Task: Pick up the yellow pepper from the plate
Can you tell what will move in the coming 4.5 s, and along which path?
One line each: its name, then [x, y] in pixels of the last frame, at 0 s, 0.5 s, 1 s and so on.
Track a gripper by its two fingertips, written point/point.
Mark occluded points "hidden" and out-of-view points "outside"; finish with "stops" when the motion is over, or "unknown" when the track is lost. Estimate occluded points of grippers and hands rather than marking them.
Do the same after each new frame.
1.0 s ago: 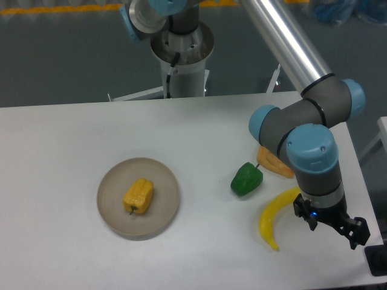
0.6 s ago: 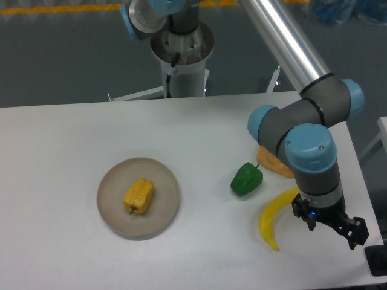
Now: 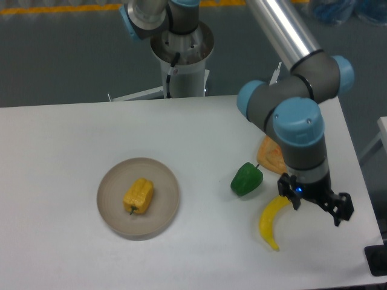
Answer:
yellow pepper: [138, 196] [138, 196] [138, 196] [138, 196] [138, 196] [138, 196] [138, 197] [142, 196] [180, 189] [250, 174]
gripper: [340, 225]/[301, 210] [278, 185]/[241, 176] [195, 178]/[162, 169] [159, 188]/[129, 177] [155, 193]/[125, 182] [155, 195]/[126, 184] [150, 195]/[131, 189] [146, 195]/[134, 190] [188, 185]/[174, 180] [265, 170]/[251, 166]

